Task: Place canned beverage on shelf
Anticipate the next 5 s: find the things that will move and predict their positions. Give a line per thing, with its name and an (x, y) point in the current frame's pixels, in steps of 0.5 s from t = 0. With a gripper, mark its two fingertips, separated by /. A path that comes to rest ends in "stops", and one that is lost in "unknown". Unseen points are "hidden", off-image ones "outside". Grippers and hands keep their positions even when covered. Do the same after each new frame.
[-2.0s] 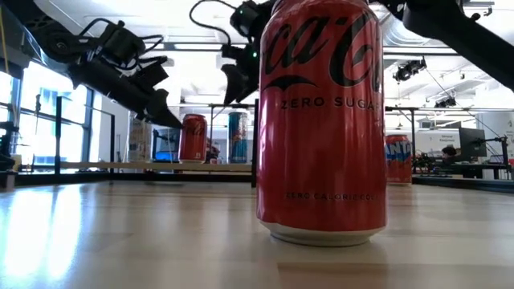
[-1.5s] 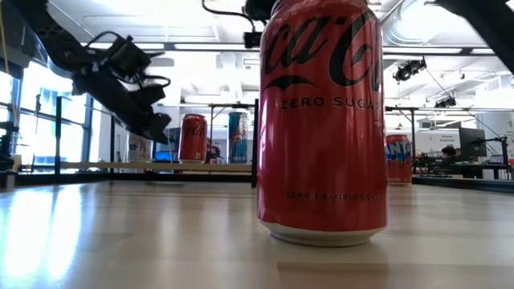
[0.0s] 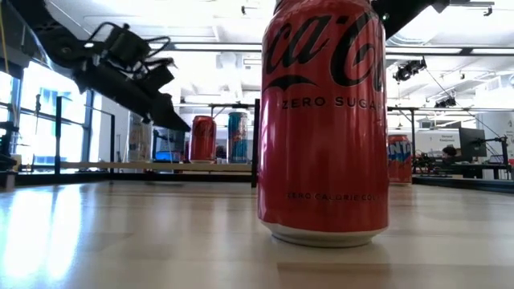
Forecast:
red Fanta can: (397, 160) (397, 160) (397, 160) (397, 160) (397, 160) hidden hidden hidden (243, 133) (224, 151) (223, 152)
robot's left gripper: (191, 130)/(191, 130) (191, 100)/(191, 100) (189, 102)/(189, 102) (189, 104)/(189, 104) stops
robot's right gripper: (311, 97)/(311, 97) (335, 103)/(339, 101) (368, 128)/(385, 127) (382, 151)/(400, 150) (382, 159)/(400, 157) (382, 152)/(395, 153) (359, 133)/(372, 137) (283, 96)/(295, 105) (225, 125)/(237, 128) (213, 143)/(227, 144) (216, 105)/(225, 106)

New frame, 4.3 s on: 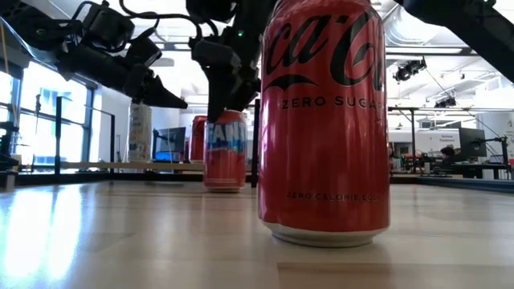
red Fanta can: (225, 151) (223, 152) (223, 152) (220, 152) (207, 152) (201, 152) (202, 152) (178, 151) (174, 145) (170, 140) (168, 136)
robot's left gripper: (188, 106)/(188, 106) (188, 106)/(188, 106) (188, 107)/(188, 107) (191, 100)/(191, 100) (196, 101)/(195, 97) (206, 117)/(207, 113) (208, 127)/(210, 125) (192, 123)/(184, 124) (181, 96)/(175, 96) (173, 112)/(171, 114) (173, 115)/(172, 117)
robot's right gripper: (214, 142)/(227, 144) (204, 123)/(218, 126) (251, 110)/(253, 108) (250, 153)/(250, 153) (223, 147)/(223, 147) (218, 155)/(218, 155) (218, 155)/(218, 155) (220, 158)/(220, 158) stops

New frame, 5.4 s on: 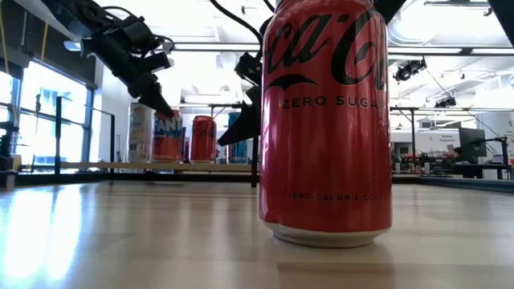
robot's left gripper: (172, 115)/(172, 117) (169, 116)/(171, 119) (168, 116)/(170, 117) (168, 111)/(173, 115) (161, 96)/(170, 99) (160, 99)/(163, 99) (138, 127)/(138, 127) (147, 117)/(147, 117) (149, 109)/(149, 109) (163, 124)/(163, 124) (167, 135)/(167, 135)

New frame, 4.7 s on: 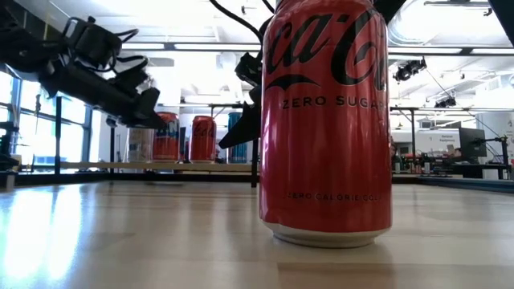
robot's left gripper: (168, 127)/(168, 127) (160, 139)/(160, 139) (150, 137)/(150, 137) (153, 133)/(153, 133) (158, 126)/(158, 126) (162, 110)/(162, 110) (170, 101)/(170, 101) stops
robot's right gripper: (221, 164)/(221, 164) (221, 164)/(221, 164) (221, 164)/(221, 164) (221, 164)/(221, 164) (222, 164)/(222, 164) (275, 113)/(275, 113) (326, 100)/(327, 100) (313, 120)/(325, 120) (310, 139)/(323, 138) (307, 133)/(315, 135) (303, 140)/(310, 142)

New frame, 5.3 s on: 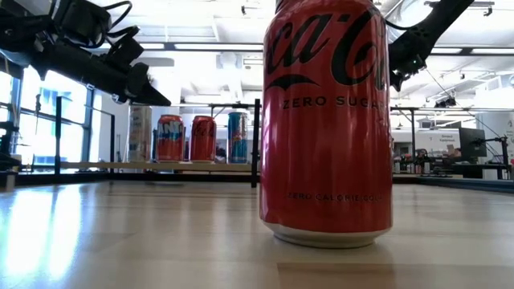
slim white Celsius can: hidden hidden (273, 100) (225, 104) (181, 136) (180, 141) stops
robot's left gripper: (171, 103)/(171, 103) (171, 103)/(171, 103) (171, 103)/(171, 103) (173, 99)/(173, 99) (173, 100)/(173, 100) (173, 100)/(173, 100) (173, 100)/(173, 100) (178, 93)/(178, 93) (174, 74)/(174, 69) (184, 97)/(185, 87) (185, 105)/(186, 94)
robot's right gripper: (303, 140)/(309, 142) (301, 133)/(306, 136) (302, 85)/(312, 95) (220, 79)/(234, 89) (171, 113)/(188, 118) (167, 111)/(189, 118) (164, 90)/(184, 94) (212, 83)/(213, 83) (287, 41)/(287, 41) stops

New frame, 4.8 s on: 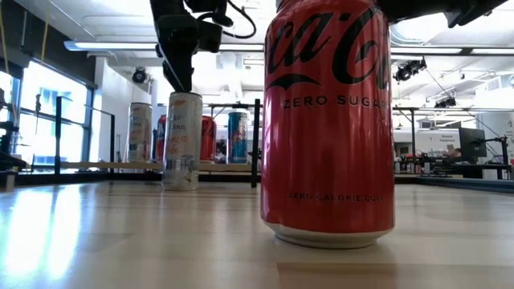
slim white Celsius can: (183, 141) (183, 141) (182, 141) (182, 141) (182, 142) (182, 142) (174, 136) (144, 110) (126, 113) (123, 118) (120, 124)
robot's left gripper: (185, 105)/(186, 94) (187, 97)/(188, 87) (185, 100)/(189, 87) (186, 99)/(188, 88) (185, 108)/(187, 99) (186, 110)/(187, 102) (174, 120)/(172, 117) (141, 89)/(141, 87) (121, 95)/(125, 95) (117, 105)/(124, 104) (115, 109)/(123, 108)

